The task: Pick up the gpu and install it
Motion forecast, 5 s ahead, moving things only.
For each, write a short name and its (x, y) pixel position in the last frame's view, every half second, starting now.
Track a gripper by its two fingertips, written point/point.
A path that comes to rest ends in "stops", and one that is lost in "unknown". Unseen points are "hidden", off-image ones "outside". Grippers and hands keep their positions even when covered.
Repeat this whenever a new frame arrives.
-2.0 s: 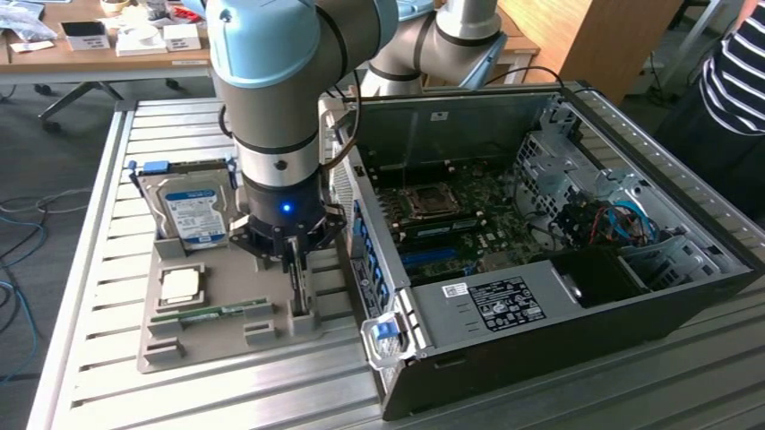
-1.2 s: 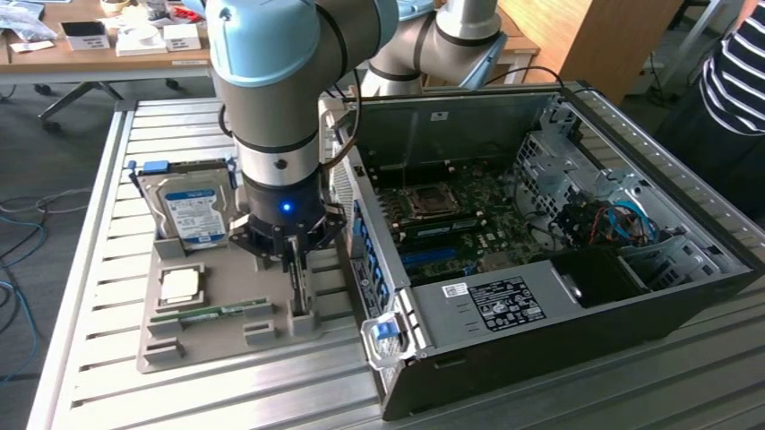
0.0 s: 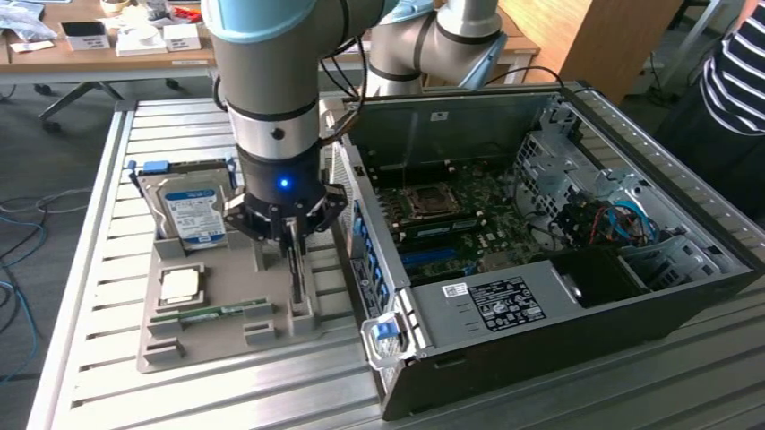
graphics card: (296, 262) (295, 251) (293, 241) (292, 232) (291, 223) (290, 214) (290, 204) (289, 195) (289, 190) (289, 185) (288, 181)
gripper: (302, 248)/(287, 250) (301, 240)/(286, 242) (300, 232)/(285, 234) (299, 224)/(284, 226) (298, 215)/(283, 217) (298, 206)/(282, 208) (297, 196)/(280, 199) (296, 187)/(279, 189) (296, 183)/(279, 185) (296, 183)/(279, 185) (295, 177)/(278, 179)

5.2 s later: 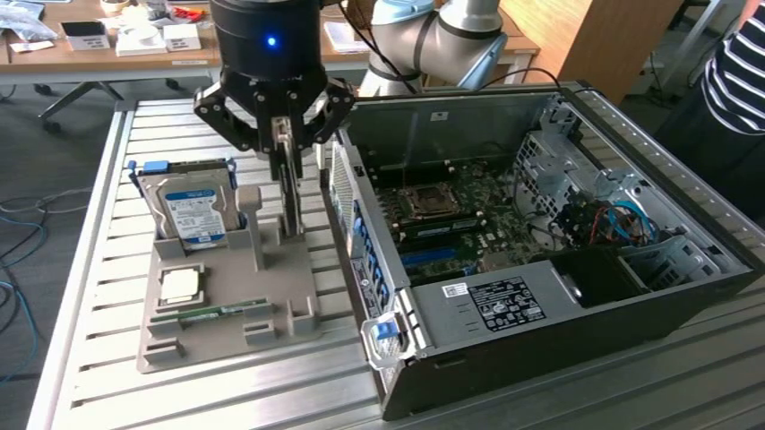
graphics card: (288, 179) (287, 167) (287, 160) (287, 156) (291, 156) (296, 155) (300, 155) (305, 154) (313, 153) (322, 152) (330, 152)
gripper: (295, 174)/(278, 176) (294, 164)/(276, 166) (293, 156)/(275, 158) (293, 154)/(275, 156) (293, 154)/(275, 156) (297, 153)/(279, 155) (302, 153)/(285, 155) (309, 152)/(291, 154) (315, 151)/(298, 153) (323, 150)/(305, 152) (331, 149)/(314, 151)

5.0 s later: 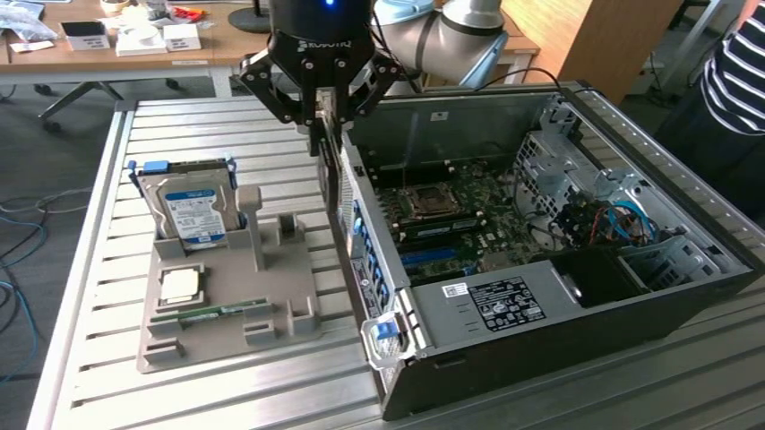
graphics card: (330, 152) (341, 151) (352, 150) (363, 149) (375, 148) (387, 147) (397, 147) (404, 147) (410, 146) (417, 146) (423, 146)
gripper: (331, 149)/(314, 151) (341, 147)/(324, 149) (351, 146)/(334, 148) (361, 144)/(344, 146) (372, 143)/(356, 145) (384, 141)/(368, 143) (397, 139)/(381, 141) (408, 137)/(392, 139) (417, 136)/(401, 138) stops

